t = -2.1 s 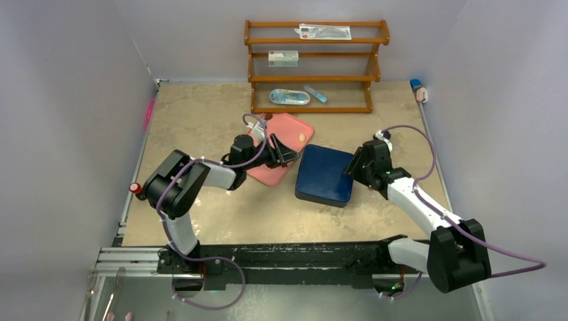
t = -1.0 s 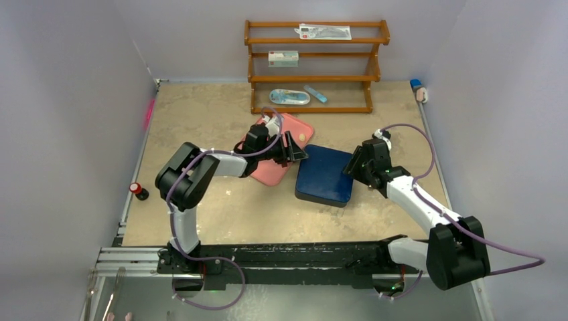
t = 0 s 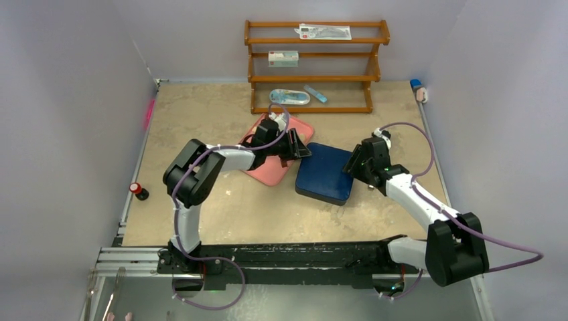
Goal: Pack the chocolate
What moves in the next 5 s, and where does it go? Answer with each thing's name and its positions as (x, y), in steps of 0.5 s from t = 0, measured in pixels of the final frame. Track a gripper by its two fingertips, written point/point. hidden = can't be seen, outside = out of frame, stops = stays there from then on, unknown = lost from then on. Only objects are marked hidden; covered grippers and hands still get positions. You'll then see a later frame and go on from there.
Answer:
dark blue tin lid: (326, 172) (327, 170) (329, 168) (331, 165) (333, 160) (333, 158) (331, 157) (329, 157) (323, 161) (319, 163) (319, 162)
square tin base: (325, 176) (326, 175) (328, 172) (331, 170) (333, 165) (333, 163) (331, 162) (329, 161) (323, 165) (318, 167) (318, 166)
robot's right gripper: (343, 168)/(354, 173) (342, 167)/(355, 174) (343, 160)/(356, 167) (345, 153)/(358, 160) (344, 144)/(355, 152) (344, 143)/(353, 150) (343, 143)/(351, 150) (343, 145)/(350, 151) (342, 153)/(348, 159) (336, 158)/(346, 166) (332, 157)/(344, 166)

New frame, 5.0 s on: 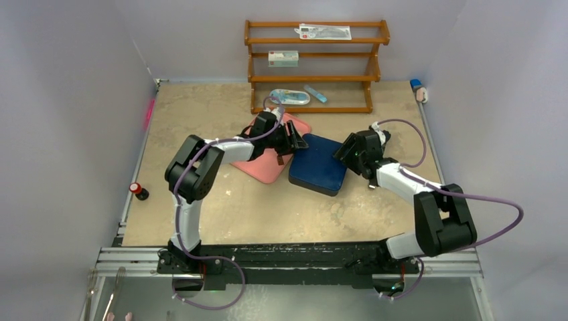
dark blue tin lid: (319, 162) (319, 157) (319, 152) (319, 151) (319, 154) (319, 162) stops
robot's left gripper: (299, 152)/(308, 148) (298, 147)/(308, 144) (302, 141)/(307, 139) (300, 143)/(307, 140) (299, 146)/(308, 142) (299, 151)/(307, 148) (296, 158)/(307, 155) (291, 151)/(302, 148) (286, 149)/(297, 146) (280, 155)/(285, 153) (285, 151)/(288, 150)
robot's right gripper: (332, 157)/(344, 166) (331, 152)/(343, 161) (332, 148)/(343, 157) (332, 148)/(343, 156) (332, 149)/(345, 157) (332, 155)/(346, 162) (330, 156)/(348, 165) (333, 158)/(351, 166) (340, 156)/(359, 164) (358, 166)/(363, 168) (357, 171)/(359, 172)

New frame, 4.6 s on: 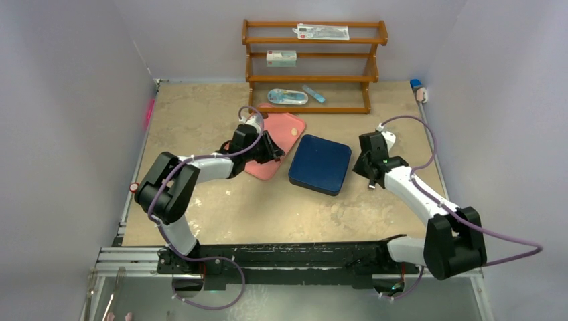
robot's left gripper: (280, 154)/(284, 153) (285, 152)/(288, 151) (289, 156)/(292, 155) (292, 161)/(295, 160) (293, 165)/(296, 164) (293, 169)/(296, 169) (292, 169)/(295, 168) (290, 165)/(293, 164) (291, 157)/(294, 157) (290, 155)/(293, 155) (288, 152)/(292, 152)
robot's right gripper: (358, 167)/(362, 169) (356, 170)/(358, 171) (353, 166)/(355, 166) (353, 162)/(354, 163) (352, 159)/(353, 159) (350, 156)/(352, 156) (351, 155)/(352, 156) (351, 151)/(357, 154) (351, 150)/(358, 154) (353, 149)/(361, 153) (355, 149)/(365, 155)

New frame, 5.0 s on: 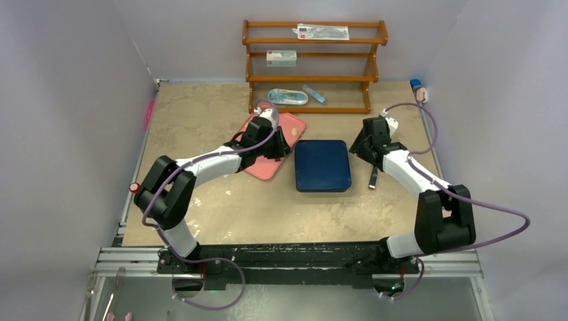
robot's left gripper: (287, 151)/(291, 151) (262, 147)/(275, 147) (253, 154)/(268, 154) (256, 151)/(271, 152) (279, 170)/(293, 174) (286, 184)/(300, 189) (286, 184)/(300, 189) (286, 184)/(301, 189) (290, 191)/(304, 197) (290, 188)/(304, 193) (289, 187)/(304, 192)
robot's right gripper: (355, 149)/(367, 155) (370, 147)/(387, 154) (374, 158)/(393, 166) (370, 162)/(390, 169) (362, 174)/(379, 178) (343, 188)/(355, 188) (335, 193)/(343, 192) (331, 193)/(338, 193) stops

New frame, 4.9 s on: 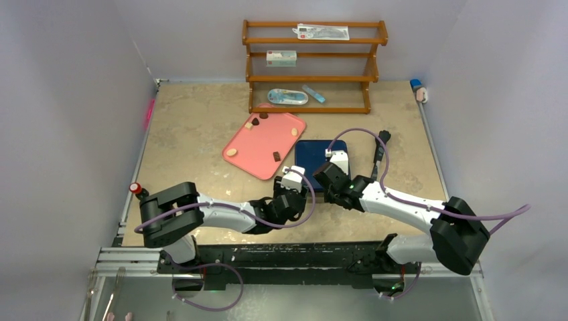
robot's left gripper: (289, 187)/(304, 192) (288, 183)/(303, 188) (288, 181)/(302, 185) (288, 181)/(303, 185) (288, 181)/(303, 185) (289, 181)/(304, 185) (290, 191)/(305, 196) (276, 155)/(297, 158) (282, 147)/(300, 147) (293, 134)/(298, 134) (301, 139)/(302, 139)
robot's right gripper: (329, 193)/(336, 193) (328, 192)/(335, 192) (327, 191)/(334, 190) (327, 190)/(334, 189) (327, 190)/(335, 189) (328, 190)/(335, 189) (331, 192)/(342, 192) (340, 167)/(362, 168) (346, 143)/(365, 149) (349, 131)/(351, 131) (343, 132)/(343, 132)

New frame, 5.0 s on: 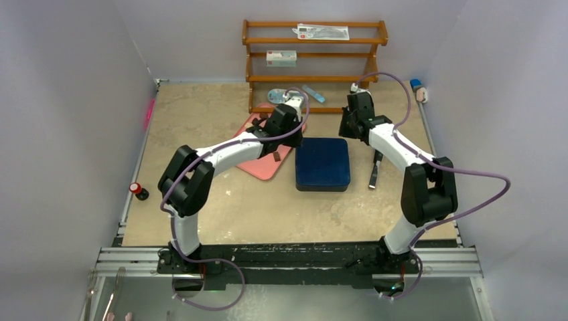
robot's left gripper: (302, 139)/(303, 139) (301, 138)/(302, 139) (300, 140)/(301, 140) (306, 140)/(307, 140) (306, 139)/(307, 140) (295, 138)/(302, 139) (289, 143)/(298, 144) (288, 146)/(297, 147) (288, 146)/(298, 147) stops
robot's right gripper: (343, 132)/(343, 132) (338, 135)/(338, 135) (340, 139)/(340, 139) (336, 141)/(336, 141) (337, 143)/(337, 143) (335, 135)/(349, 136) (342, 159)/(357, 161) (344, 166)/(359, 169) (344, 166)/(359, 169) (343, 165)/(358, 168) (337, 160)/(352, 162)

